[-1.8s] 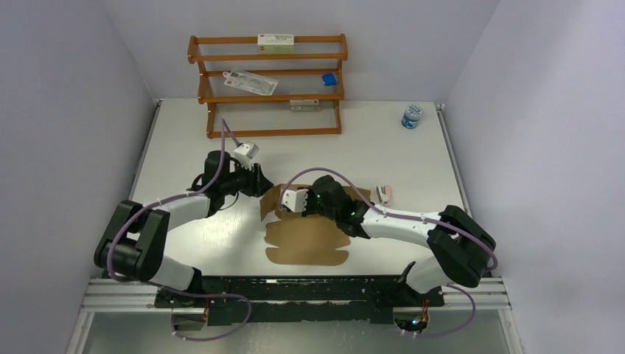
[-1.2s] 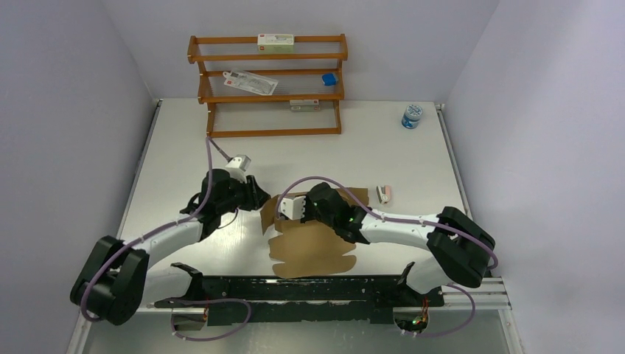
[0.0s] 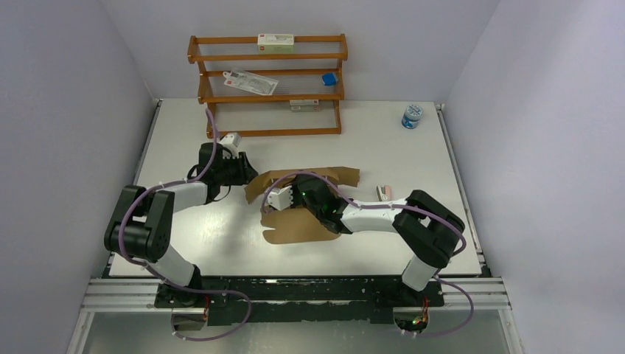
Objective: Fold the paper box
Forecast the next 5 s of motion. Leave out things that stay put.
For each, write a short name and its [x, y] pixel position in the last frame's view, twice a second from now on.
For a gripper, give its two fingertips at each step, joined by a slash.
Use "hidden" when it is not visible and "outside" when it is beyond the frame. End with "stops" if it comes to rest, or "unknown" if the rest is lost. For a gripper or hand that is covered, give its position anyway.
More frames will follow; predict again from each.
brown cardboard box: [303, 202] [306, 206] [308, 212] [308, 220] [308, 224] [307, 227] [305, 228] [303, 229] [300, 231] [296, 233] [293, 234]
robot's left gripper: [251, 174]/[258, 175] [267, 188]/[274, 189] [265, 199]/[271, 200] [265, 202]/[272, 205] [268, 207]/[276, 211] [271, 211]/[280, 215] [267, 215]/[275, 218] [269, 208]/[277, 211] [269, 208]/[275, 210] stops
robot's right gripper: [299, 172]/[299, 172] [303, 176]/[303, 175] [302, 180]/[302, 180] [302, 188]/[302, 188] [301, 192]/[301, 192] [299, 197]/[299, 196] [298, 200]/[298, 199] [297, 200]/[297, 199] [295, 201]/[295, 200] [294, 211]/[295, 200] [285, 194]/[293, 178]

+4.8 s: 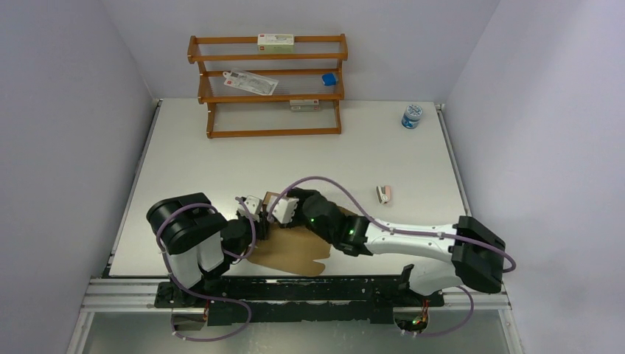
brown cardboard box: [294, 235] [292, 234] [291, 229] [290, 224] [293, 224] [296, 222] [299, 221] [297, 224] [297, 224] [296, 222] [303, 209]
robot's left gripper: [268, 213]/[273, 215] [267, 212]/[273, 215] [265, 204]/[272, 206] [262, 202]/[270, 205] [250, 176]/[263, 179] [252, 165]/[266, 168] [257, 164]/[270, 167] [255, 165]/[268, 168] [255, 166]/[268, 169] [253, 166]/[265, 169] [240, 152]/[253, 153]
robot's right gripper: [289, 204]/[294, 188] [279, 191]/[289, 177] [280, 194]/[290, 181] [281, 199]/[290, 187] [294, 191]/[303, 177] [322, 176]/[331, 164] [328, 183]/[335, 174] [326, 178]/[333, 171] [321, 188]/[325, 184] [317, 185]/[317, 184] [315, 166]/[315, 166]

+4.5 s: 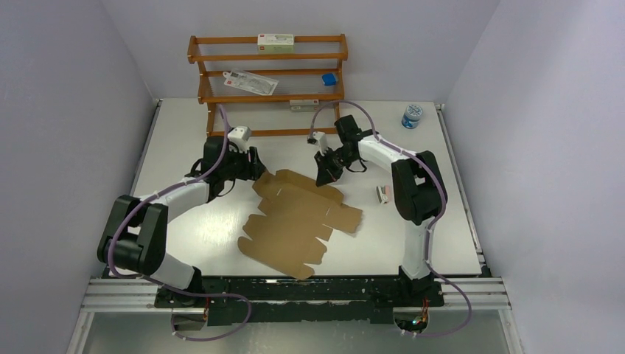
brown cardboard box: [296, 222] [303, 209] [310, 200] [314, 208] [315, 210] [314, 212] [313, 216] [311, 221] stops
robot's left gripper: [253, 166]/[265, 169] [240, 152]/[253, 153] [230, 159]/[242, 158] [243, 168]/[254, 168] [266, 177]/[274, 179] [276, 182]/[284, 186] [271, 196]/[279, 201] [274, 195]/[282, 201] [279, 199]/[287, 205] [281, 197]/[289, 203] [277, 202]/[284, 206]
robot's right gripper: [317, 185]/[317, 185] [315, 167]/[315, 166] [320, 166]/[320, 166] [320, 179]/[320, 179] [319, 179]/[319, 179] [321, 183]/[321, 183] [319, 193]/[319, 193] [317, 197]/[317, 197] [316, 199]/[316, 199] stops

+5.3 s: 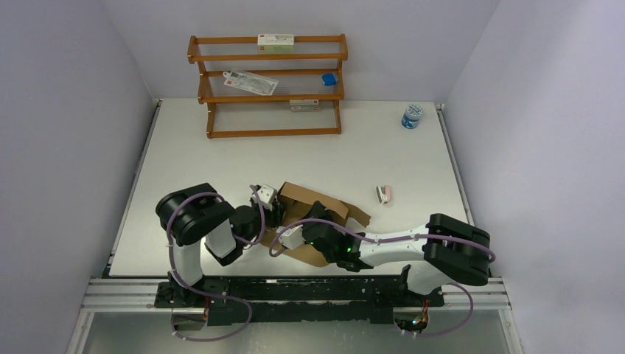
brown cardboard box: [309, 223] [307, 224] [306, 224] [303, 226] [302, 227] [302, 228] [301, 229] [299, 229] stops
robot's left gripper: [278, 198]/[288, 204] [284, 193]/[293, 198] [282, 192]/[285, 193] [277, 192]/[278, 192] [275, 192]/[276, 192] [269, 195]/[277, 196] [261, 199]/[275, 202] [258, 196]/[276, 201] [251, 192]/[273, 196] [252, 191]/[273, 191] [257, 192]/[275, 192]
robot's right gripper: [315, 203]/[315, 203] [312, 203]/[312, 203] [310, 202]/[310, 202] [306, 204]/[306, 203] [304, 204]/[304, 204] [305, 204]/[305, 203] [306, 206]/[307, 199] [305, 208]/[308, 196] [304, 201]/[318, 186] [315, 195]/[337, 192] [320, 199]/[336, 201]

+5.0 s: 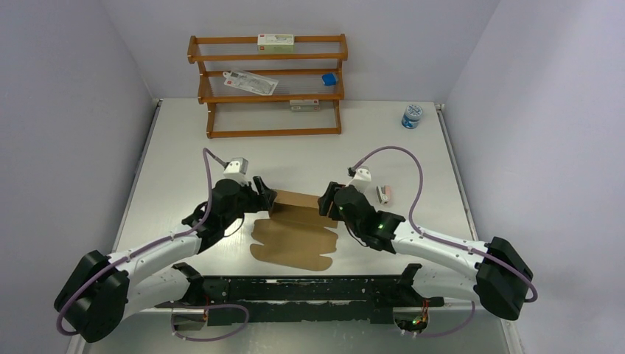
robot's left gripper: [258, 192]/[275, 192] [263, 197]/[272, 197] [265, 199]/[269, 199] [261, 202]/[265, 201] [258, 201]/[262, 200] [257, 200]/[261, 200] [257, 199]/[262, 199] [257, 199]/[262, 199] [257, 200]/[262, 199] [254, 200]/[259, 199] [252, 199]/[257, 198]
robot's right gripper: [320, 199]/[336, 201] [318, 202]/[331, 204] [317, 198]/[326, 200] [312, 194]/[319, 196] [313, 190]/[323, 193] [326, 194]/[339, 196] [322, 204]/[334, 206] [317, 202]/[327, 203] [313, 208]/[318, 207] [311, 210]/[322, 206] [319, 198]/[333, 193]

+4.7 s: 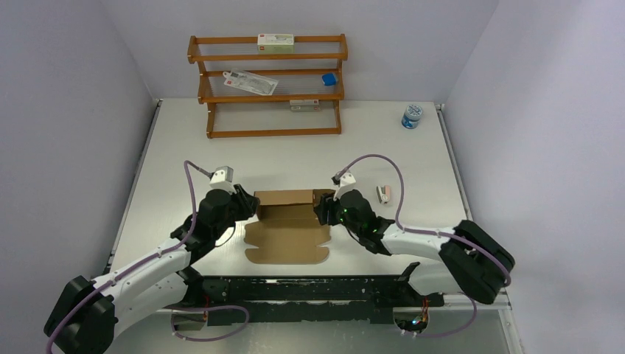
brown cardboard box: [288, 226] [286, 226] [285, 226] [284, 226] [283, 226] [283, 227] [283, 227] [282, 227] [281, 224] [276, 203] [273, 210]
robot's left gripper: [252, 199]/[258, 198] [251, 198]/[257, 198] [251, 198]/[257, 197] [252, 197]/[257, 197] [251, 197]/[257, 196] [250, 197]/[257, 197] [253, 195]/[260, 195] [251, 194]/[259, 194] [249, 181]/[264, 183] [284, 210]/[299, 219] [291, 214]/[310, 227]
robot's right gripper: [315, 208]/[327, 204] [322, 186]/[339, 180] [325, 197]/[340, 185] [323, 201]/[329, 195] [320, 204]/[324, 202] [319, 202]/[324, 199] [317, 204]/[323, 197] [319, 193]/[332, 183] [322, 203]/[326, 198] [321, 201]/[321, 201] [316, 204]/[316, 204]

